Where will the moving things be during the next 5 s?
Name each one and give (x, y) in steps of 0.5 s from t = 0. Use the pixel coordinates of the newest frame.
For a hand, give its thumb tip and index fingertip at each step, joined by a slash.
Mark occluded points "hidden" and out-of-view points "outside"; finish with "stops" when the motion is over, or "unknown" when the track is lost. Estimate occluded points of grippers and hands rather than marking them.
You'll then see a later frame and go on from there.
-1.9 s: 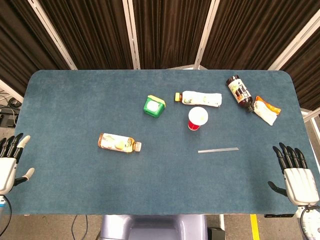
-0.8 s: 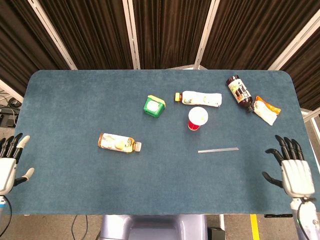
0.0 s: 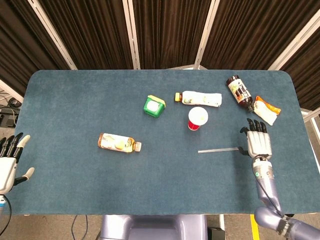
clear plastic straw: (218, 150) (218, 150) (218, 150) (218, 150) (218, 150) (218, 150) (220, 145) (228, 123) (230, 102) (218, 100) (212, 100)
right robot hand: (238, 148)/(241, 132) (226, 151)/(227, 143) (219, 152)/(219, 145) (214, 152)/(214, 147) (212, 152)/(212, 148) (211, 152)/(211, 147) (213, 147)/(213, 142) (225, 124)/(226, 118) (232, 102)/(234, 98) (218, 101)/(220, 97) (211, 103)/(213, 99)

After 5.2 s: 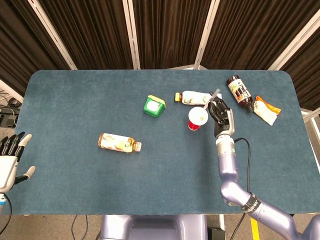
clear plastic straw: (211, 101) (212, 99) (213, 100) (214, 102) (217, 101) (219, 103) (221, 103) (219, 105) (211, 111) (202, 121) (202, 121)
right robot hand: (210, 104)/(212, 100) (210, 102)/(213, 98) (212, 103)/(215, 99) (214, 104)/(215, 100) (216, 103)/(218, 99) (220, 104)/(222, 100) (222, 104)/(224, 101) (220, 105)/(222, 102) (213, 108)/(216, 104) (209, 111)/(212, 104) (238, 118)/(250, 90)

